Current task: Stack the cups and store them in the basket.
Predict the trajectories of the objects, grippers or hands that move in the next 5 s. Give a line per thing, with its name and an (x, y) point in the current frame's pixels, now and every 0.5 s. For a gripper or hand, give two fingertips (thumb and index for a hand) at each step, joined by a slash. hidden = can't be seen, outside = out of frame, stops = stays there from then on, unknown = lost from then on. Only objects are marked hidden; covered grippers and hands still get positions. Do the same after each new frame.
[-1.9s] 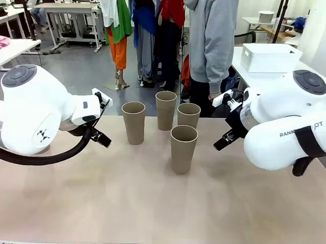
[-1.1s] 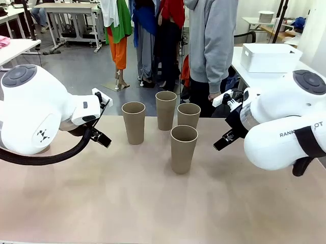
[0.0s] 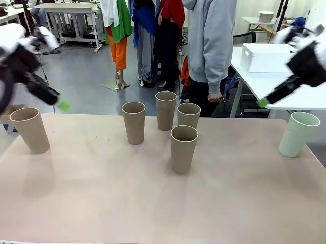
hand on the left: (221, 99)/(217, 101) (220, 99)/(216, 101) (220, 99)/(216, 101) (220, 99)/(216, 101) (219, 98)/(215, 100) (202, 96)/(199, 98) (178, 99)/(175, 101) (155, 106)/(151, 108) (135, 111)/(131, 114) stops
robot's left gripper: (67, 108)/(59, 96) outside/(5, 104) outside/(2, 105) outside/(1, 107) stops
robot's right gripper: (276, 93)/(260, 104) (321, 103)/(320, 117) (325, 106)/outside (325, 107)/outside stops

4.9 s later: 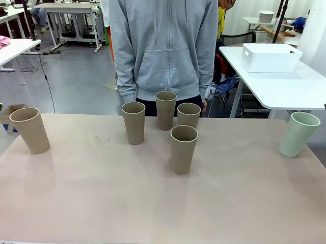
robot's left gripper: outside/(0, 107) outside/(1, 107) outside/(5, 88) outside outside outside outside outside (3, 124)/(10, 112) (16, 133)/(23, 122) (18, 136)/(25, 124)
robot's right gripper: outside outside (321, 83)/outside outside outside outside outside (320, 107)/outside (317, 118)/outside (310, 125)/(324, 137) (308, 126)/(322, 138)

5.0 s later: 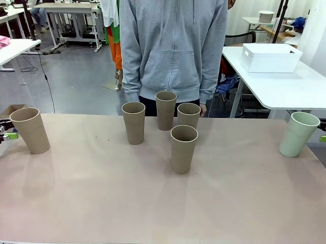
brown cup: (31, 131) (31, 131) (31, 131) (32, 131) (32, 131) (32, 131) (32, 131) (33, 132) (35, 133) (38, 135) (40, 135)
robot's left gripper: (18, 136)/(25, 124) (21, 138)/(28, 126) (22, 140)/(31, 128) (21, 142)/(31, 130) (22, 143)/(32, 131) (24, 142)/(34, 130) (24, 141)/(35, 128) (29, 143)/(40, 129) (35, 144)/(46, 131) (42, 147)/(52, 133) (46, 146)/(55, 133)
robot's right gripper: (308, 126)/(322, 138) (307, 126)/(321, 138) (306, 127)/(319, 140) (301, 129)/(313, 142) (297, 130)/(309, 143) (295, 130)/(307, 143) (294, 131)/(305, 144) (291, 131)/(302, 144) (285, 133)/(296, 145) (282, 132)/(293, 145) (280, 133)/(290, 145)

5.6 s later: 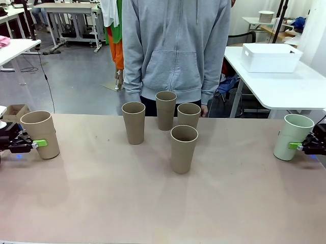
brown cup: (41, 134) (41, 135) (41, 121) (46, 127) (51, 132) stops
mint green cup: (292, 137) (292, 137) (301, 122) (292, 126) (283, 131) stops
brown cup: (134, 123) (134, 123) (134, 123) (134, 123) (134, 123) (134, 123) (134, 123) (134, 123) (134, 123) (134, 122) (119, 100)
brown cup: (187, 124) (187, 124) (187, 124) (187, 124) (187, 124) (187, 124) (187, 124) (187, 124) (187, 124) (187, 122) (209, 102)
hand on the left: (140, 110)/(136, 113) (140, 110)/(136, 113) (139, 110)/(135, 113) (138, 111)/(134, 113) (137, 111)/(133, 114) (136, 112)/(132, 114) (136, 112)/(132, 114) (136, 112)/(132, 114) (127, 97)/(123, 97) (145, 92)/(128, 96) (131, 88)/(116, 88)
hand on the right: (201, 114)/(203, 117) (201, 114)/(203, 117) (201, 114)/(203, 117) (201, 114)/(203, 117) (200, 114)/(202, 117) (200, 114)/(202, 117) (200, 114)/(202, 117) (200, 114)/(202, 117) (203, 108)/(206, 109) (187, 91)/(199, 98) (203, 81)/(215, 84)
robot's left gripper: (47, 143)/(55, 131) (47, 143)/(55, 131) (49, 131)/(58, 118) (56, 136)/(66, 120) (60, 144)/(70, 126) stops
robot's right gripper: (279, 134)/(289, 145) (280, 134)/(289, 145) (285, 118)/(293, 129) (269, 122)/(275, 134) (267, 125)/(273, 139) stops

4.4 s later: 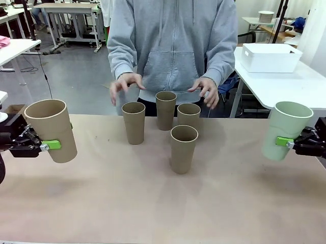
brown cup: (134, 123) (134, 119) (56, 22) (50, 68) (45, 106) (46, 112) stops
brown cup: (187, 124) (187, 117) (296, 40) (297, 75) (296, 104) (294, 112) (292, 115) stops
brown cup: (166, 110) (166, 110) (166, 110) (166, 110) (166, 110) (166, 110) (157, 95) (85, 51) (35, 46) (34, 68) (38, 87)
brown cup: (183, 148) (183, 148) (183, 148) (183, 148) (183, 148) (183, 148) (194, 118) (268, 57) (312, 47) (308, 70) (302, 89)
hand on the left: (145, 88)/(127, 93) (145, 105)/(133, 109) (76, 21)/(46, 5) (71, 60)/(26, 51) (81, 91)/(31, 90) (154, 92)/(134, 97) (164, 74)/(159, 81) (98, 31)/(70, 27) (57, 27)/(8, 18) (58, 29)/(15, 26) (65, 15)/(39, 19)
hand on the right: (188, 90)/(201, 96) (184, 96)/(191, 105) (279, 20)/(311, 2) (280, 56)/(319, 39) (267, 92)/(308, 79) (199, 127)/(216, 130) (190, 99)/(193, 109) (261, 34)/(276, 33) (298, 26)/(325, 12) (294, 28)/(318, 15) (289, 13)/(306, 7)

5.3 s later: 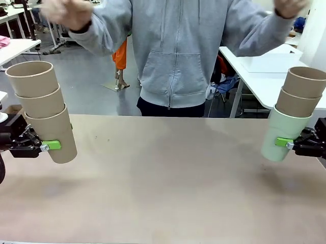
hand on the left: (69, 6)/(53, 15) (123, 77)/(115, 80) (141, 110)/(137, 110) (137, 116)/(132, 115) (135, 116)/(131, 116) (136, 116)/(132, 116) (139, 115)/(135, 115) (158, 116)/(154, 117) (194, 108)/(190, 110) (215, 99)/(211, 101) (217, 96)/(213, 97)
hand on the right: (286, 4)/(298, 3) (233, 76)/(239, 75) (204, 110)/(207, 110) (199, 113)/(201, 115) (201, 111)/(203, 113) (200, 111)/(201, 112) (199, 107)/(201, 109) outside outside outside outside

